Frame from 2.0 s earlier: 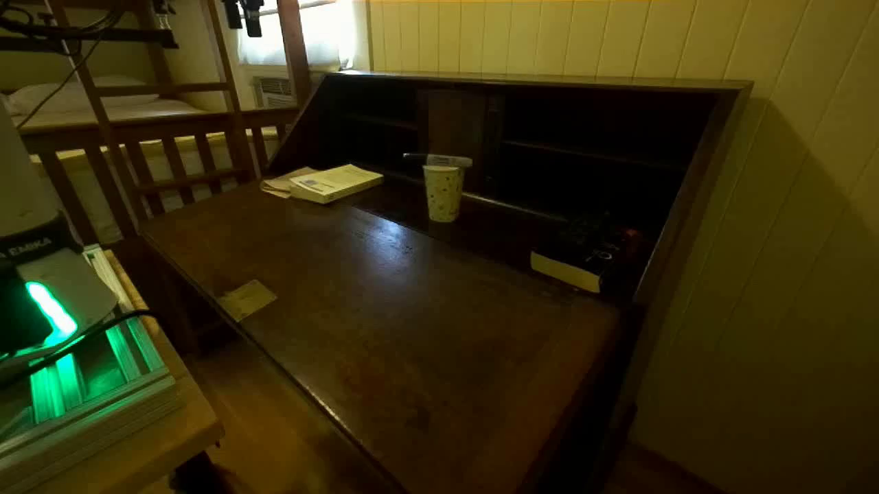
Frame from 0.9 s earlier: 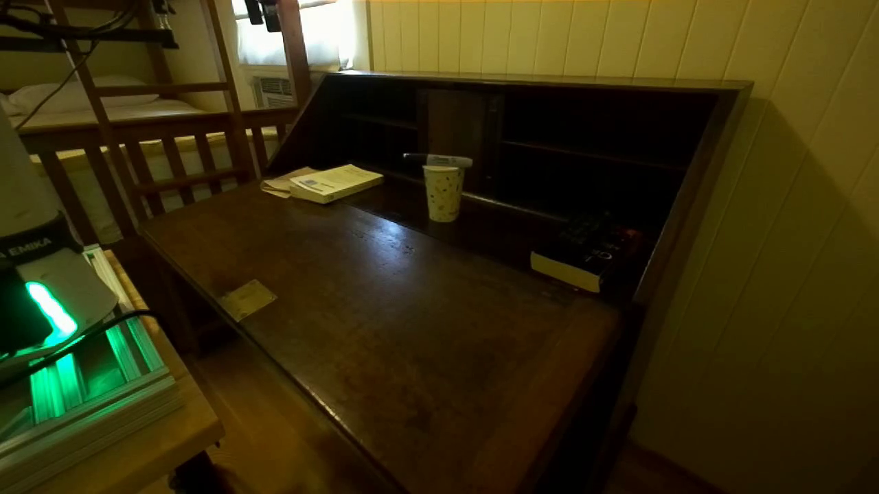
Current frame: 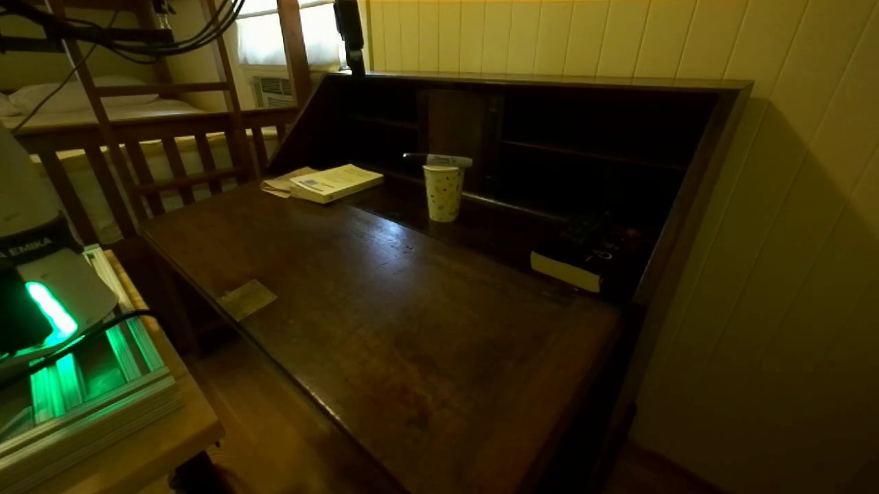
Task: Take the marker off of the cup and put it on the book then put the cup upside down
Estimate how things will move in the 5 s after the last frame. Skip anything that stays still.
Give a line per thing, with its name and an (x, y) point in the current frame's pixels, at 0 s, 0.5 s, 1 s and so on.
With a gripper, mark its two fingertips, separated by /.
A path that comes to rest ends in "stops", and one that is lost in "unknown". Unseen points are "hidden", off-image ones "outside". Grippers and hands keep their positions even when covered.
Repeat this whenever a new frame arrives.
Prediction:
gray marker with black cap: (438, 159) (438, 159) (438, 159) (438, 159) (438, 159) (438, 159) (438, 159) (438, 159) (439, 153) (425, 133) (382, 104)
gripper: (360, 75)/(356, 67) (393, 105)/(389, 94) (405, 114)/(401, 103) (406, 120)/(402, 108) (422, 139)/(414, 127) (435, 153)/(426, 140) (444, 163)/(436, 152) (445, 166)/(441, 162) (445, 163)/(443, 161) (440, 134)/(437, 131) (389, 110)/(385, 108)

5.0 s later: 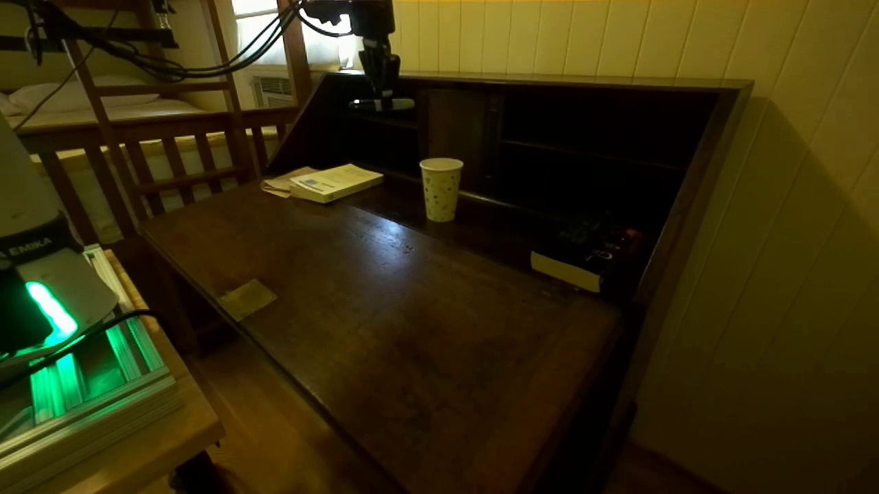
gray marker with black cap: (382, 104) (349, 124) (334, 141) (328, 154) (326, 177) stops
gripper: (389, 110)/(385, 108) (351, 128)/(346, 127) (340, 144)/(336, 142) (336, 155)/(330, 152) (342, 156)/(325, 148) (349, 153)/(329, 142) (366, 127)/(350, 118) (389, 107)/(369, 99) (409, 115)/(377, 108) (414, 127)/(382, 118) (417, 127)/(385, 118)

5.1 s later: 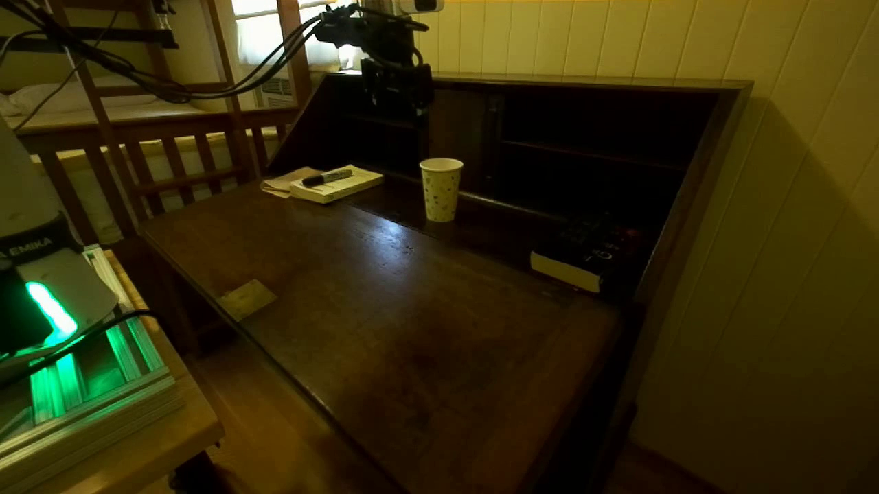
dotted paper cup: (441, 189) (441, 189) (435, 188) (421, 185) (416, 186) (419, 190) (413, 191) stops
gripper: (419, 128)/(387, 120) (427, 148)/(393, 139) (425, 164)/(391, 155) (404, 166)/(373, 151) (396, 159)/(367, 143) (406, 142)/(380, 125) (430, 140)/(409, 126) (434, 144)/(415, 130) (434, 160)/(425, 147) (434, 160)/(425, 146) (420, 171)/(427, 156)

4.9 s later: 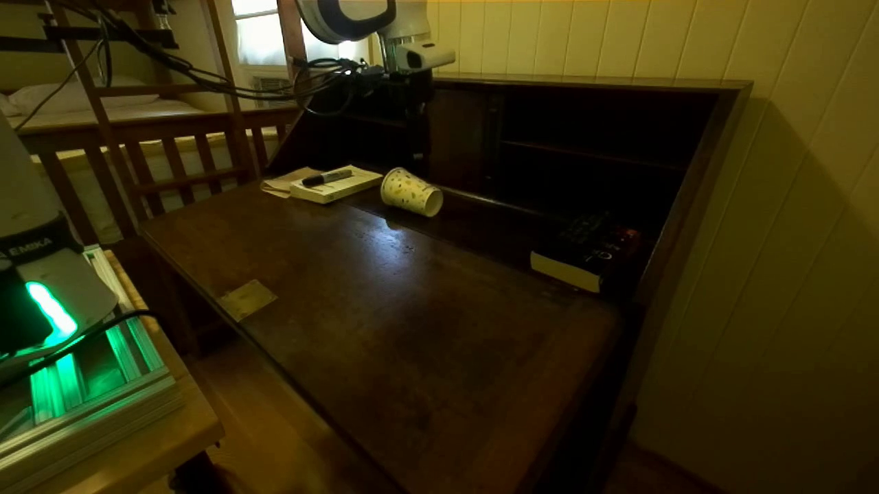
dotted paper cup: (411, 192) (408, 193) (409, 193) (409, 193) (409, 193) (410, 193) (414, 190) (417, 186) (421, 179) (422, 172) (422, 172)
gripper: (423, 169)/(427, 155) (412, 178)/(430, 165) (415, 190)/(436, 178) (421, 199)/(440, 187) (420, 205)/(439, 193) (422, 208)/(436, 198) (429, 203)/(439, 197) (438, 188)/(444, 186) (442, 170)/(445, 174) (441, 156)/(444, 163) (440, 147)/(446, 154)

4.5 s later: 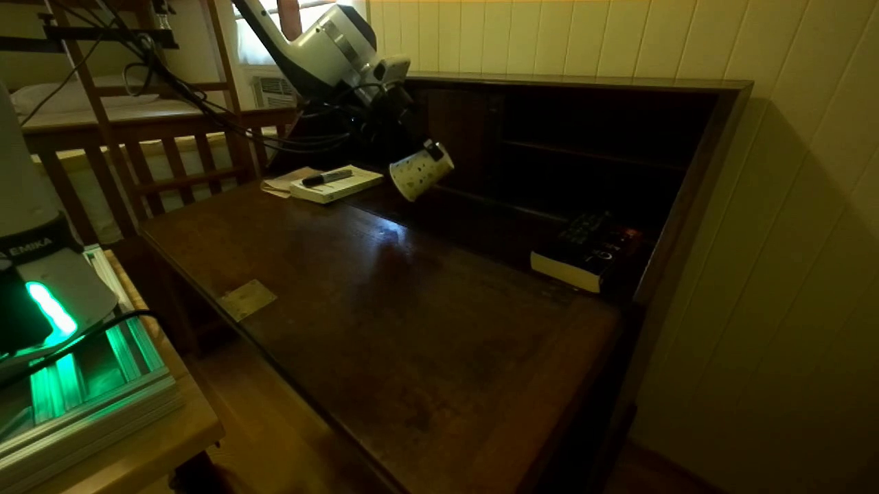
dotted paper cup: (422, 172) (422, 172) (423, 172) (423, 172) (422, 175) (422, 178) (425, 181) (429, 183) (433, 189) stops
gripper: (441, 157)/(445, 164) (440, 148)/(446, 155) (436, 152)/(445, 157) (437, 154)/(446, 159) (436, 154)/(446, 159) (433, 158)/(445, 163) (431, 161)/(443, 167) (429, 161)/(443, 168) (432, 157)/(446, 163) (430, 154)/(445, 159) (427, 135)/(445, 139)

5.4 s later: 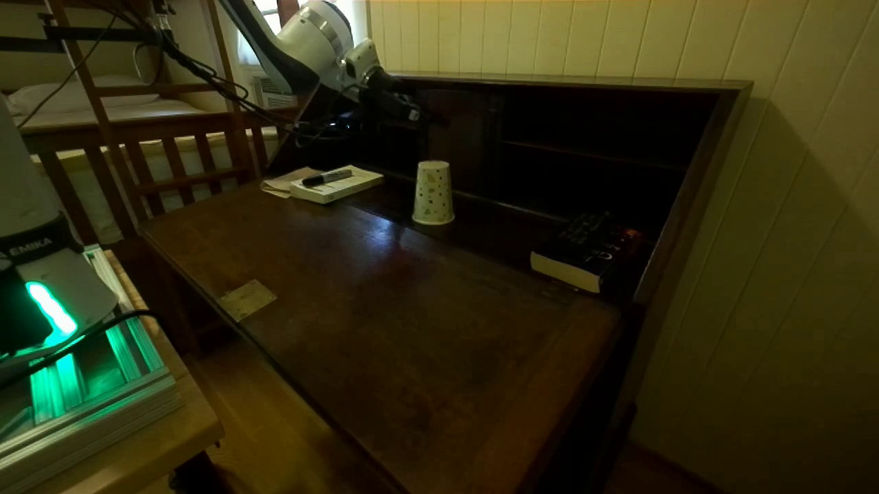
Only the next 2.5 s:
gripper: (432, 122)/(448, 123) (435, 116)/(446, 112) (433, 118)/(435, 113) (419, 140)/(414, 134) (427, 116)/(416, 113) (439, 95)/(424, 96)

